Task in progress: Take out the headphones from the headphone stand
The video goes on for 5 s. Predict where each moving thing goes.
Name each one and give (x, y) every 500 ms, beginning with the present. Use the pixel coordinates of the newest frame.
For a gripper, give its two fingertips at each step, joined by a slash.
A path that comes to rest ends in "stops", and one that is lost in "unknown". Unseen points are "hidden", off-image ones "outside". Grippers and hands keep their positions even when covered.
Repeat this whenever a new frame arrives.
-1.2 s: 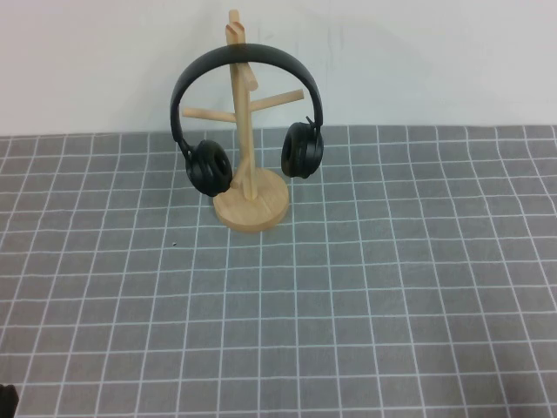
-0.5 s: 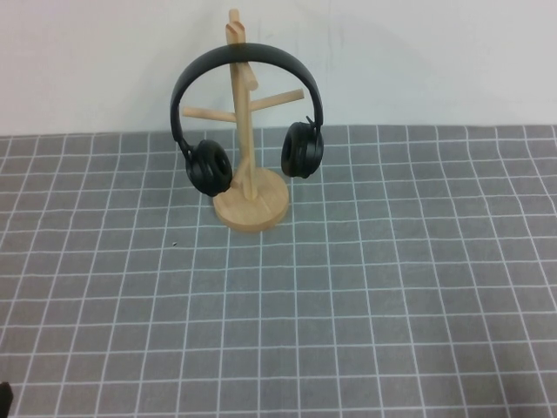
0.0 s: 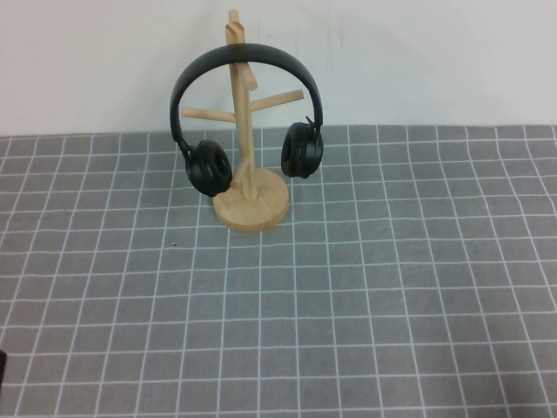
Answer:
black headphones: (246, 120) (246, 120) (246, 120) (246, 120) (246, 120) (244, 122) (240, 122) (244, 183) (254, 319) (253, 340) (252, 347)
black robot gripper: outside (0, 272)/(33, 279) (34, 144)/(83, 166) (95, 70)/(150, 104) (142, 72)/(191, 106) (171, 69)/(202, 91) (178, 57)/(189, 66) (176, 111)/(190, 119) (187, 266)/(199, 275) (196, 294)/(209, 300) (174, 272)/(201, 266)

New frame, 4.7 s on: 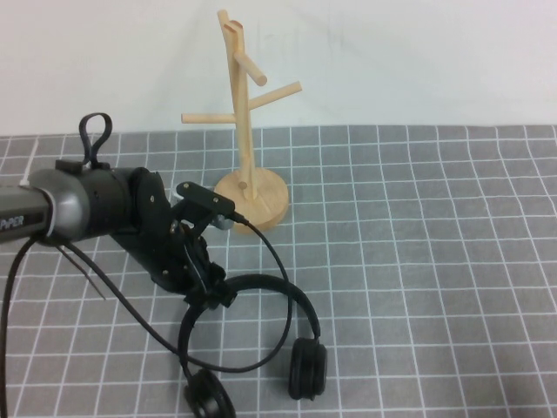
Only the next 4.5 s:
black robot gripper: (198, 298)/(211, 303) (158, 254)/(193, 242) (89, 258)/(144, 263) (64, 286)/(125, 294) outside outside outside outside outside outside

